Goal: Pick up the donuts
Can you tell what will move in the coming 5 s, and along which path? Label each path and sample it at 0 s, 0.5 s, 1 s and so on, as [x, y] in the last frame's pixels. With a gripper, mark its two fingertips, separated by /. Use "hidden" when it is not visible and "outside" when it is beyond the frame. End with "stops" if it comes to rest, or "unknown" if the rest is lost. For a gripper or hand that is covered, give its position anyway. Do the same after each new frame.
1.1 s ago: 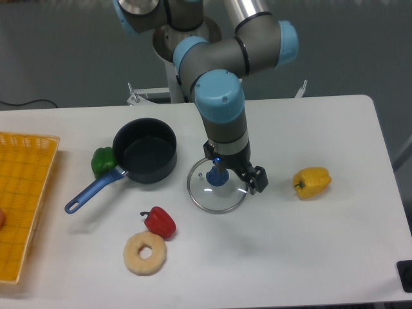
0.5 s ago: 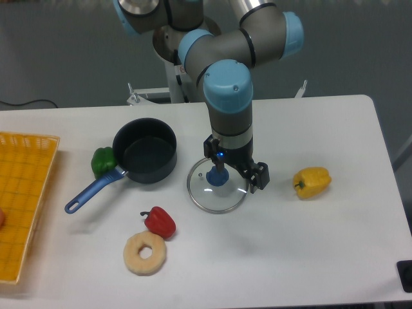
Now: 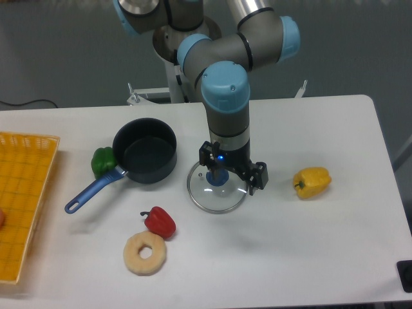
gripper: [253, 191]/[219, 176] [244, 197]/[208, 188] [231, 204]/[195, 200] [208, 218]/[172, 218] [180, 241]/[145, 239] [179, 243]/[143, 241] [178, 245]/[144, 243] [178, 248]/[143, 246] [178, 250]/[144, 248] [178, 252]/[144, 250] [175, 253]/[149, 251]

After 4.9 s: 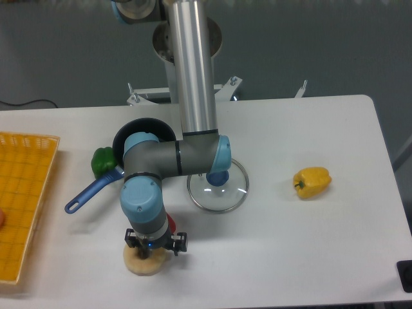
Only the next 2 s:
beige ring donut: [145, 254] [147, 254] [147, 254] [148, 249] [161, 236]
gripper: [176, 253]/[147, 251] [170, 253]/[154, 252] [163, 252]/[160, 252] [161, 250]/[159, 250] [182, 226]/[179, 225]

